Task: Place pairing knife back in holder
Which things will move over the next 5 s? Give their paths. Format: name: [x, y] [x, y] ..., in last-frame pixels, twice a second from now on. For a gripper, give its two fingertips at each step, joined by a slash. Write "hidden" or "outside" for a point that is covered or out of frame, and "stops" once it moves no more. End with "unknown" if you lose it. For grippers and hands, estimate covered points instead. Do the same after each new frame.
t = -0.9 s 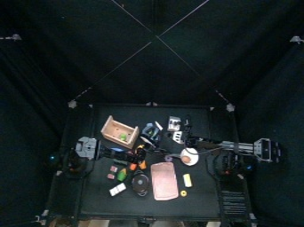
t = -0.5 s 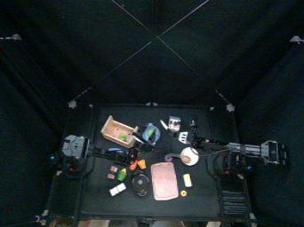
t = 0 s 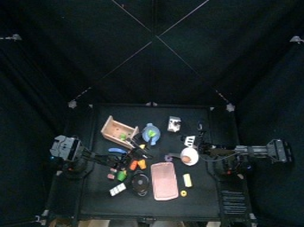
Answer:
white-bladed paring knife: [177, 131] [179, 133] [181, 134] [182, 134] [182, 132] [182, 130] [180, 127] [179, 126] [178, 125] [177, 124] [176, 122]
robot's left gripper: [144, 132]/[153, 140] [143, 135]/[150, 144] [143, 140]/[148, 151] [140, 142]/[143, 153] [137, 142]/[139, 153] [134, 138]/[136, 149] [130, 139]/[132, 150] stops
robot's right gripper: [179, 137]/[180, 137] [182, 141]/[185, 141] [184, 139]/[186, 139] [185, 138]/[188, 138] [184, 136]/[187, 136] [183, 135]/[186, 136] [180, 135]/[183, 135] [181, 134]/[184, 135] [180, 133]/[183, 134] [180, 130]/[183, 131] [177, 129]/[183, 130]

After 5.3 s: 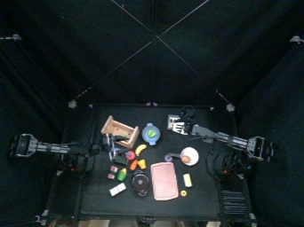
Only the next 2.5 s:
robot's right gripper: [174, 127]/[181, 128] [176, 124]/[183, 125] [180, 124]/[186, 125] [183, 131]/[184, 131] [181, 132]/[181, 132] [180, 131]/[180, 131]

